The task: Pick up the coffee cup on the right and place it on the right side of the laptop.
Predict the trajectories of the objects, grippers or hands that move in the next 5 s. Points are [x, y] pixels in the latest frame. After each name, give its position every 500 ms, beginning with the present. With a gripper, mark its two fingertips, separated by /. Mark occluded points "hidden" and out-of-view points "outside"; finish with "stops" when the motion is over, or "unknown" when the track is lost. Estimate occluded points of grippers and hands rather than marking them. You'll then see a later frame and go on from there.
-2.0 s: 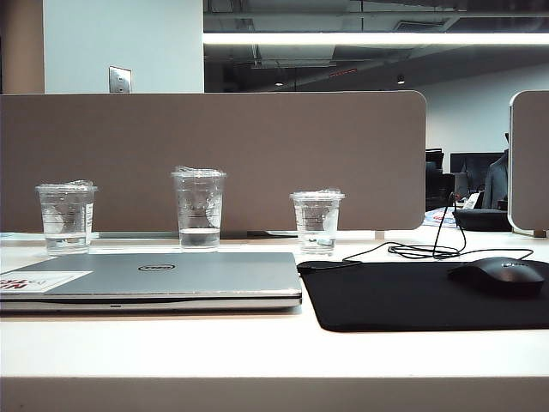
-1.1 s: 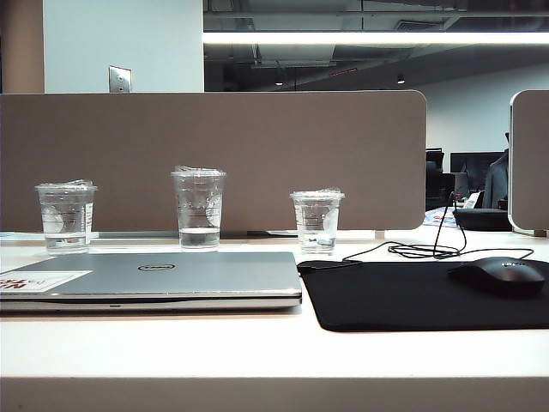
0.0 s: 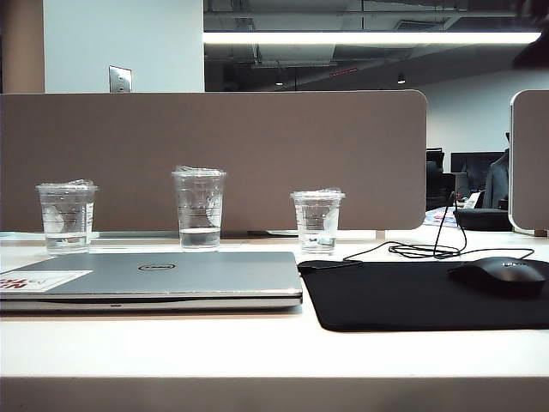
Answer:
short clear plastic cup with lid: [317, 221] [317, 221] [317, 221] [317, 221] [317, 221] [317, 221] [317, 221] [317, 221] [317, 215] [318, 168] [323, 106]
robot's right gripper: [513, 69]/[513, 69] [443, 89]/[443, 90] [393, 149]/[393, 149] [336, 196]/[372, 198] [322, 212]/[355, 214] [307, 220]/[339, 221] [300, 226]/[332, 225] [295, 228]/[328, 227] [304, 228]/[320, 227] [305, 177]/[322, 178] [310, 116]/[327, 118]

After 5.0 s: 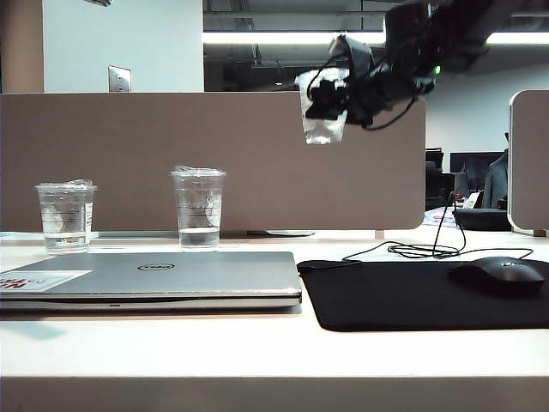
short clear plastic cup with lid: [323, 106] [337, 82] [355, 101] [373, 132] [382, 160] [367, 188] [376, 208] [384, 218] [379, 228] [377, 230] [376, 233]
robot's right gripper: [310, 116]/[327, 118] [324, 93]/[341, 97] [341, 114]/[360, 118] [358, 143]/[379, 147] [365, 179]/[387, 183] [345, 202]/[366, 205] [355, 231]/[377, 234] [361, 231]/[384, 233] [357, 238]/[379, 239] [350, 243]/[372, 245] [347, 243]/[375, 245]

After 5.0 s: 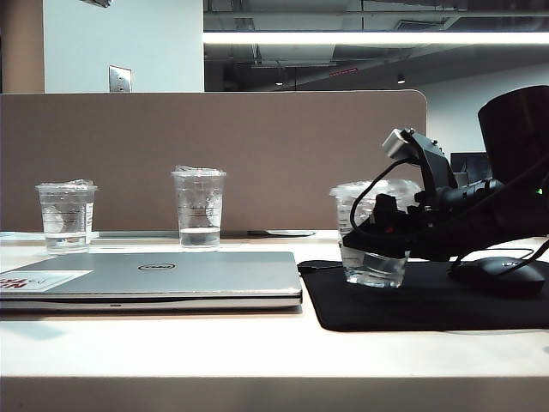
robot's right gripper: [348, 243]/[374, 245] [339, 244]/[384, 248] [358, 245]/[404, 251] [379, 227]/[427, 237] [428, 206]/[429, 206] [495, 85]/[495, 85] outside outside outside outside outside

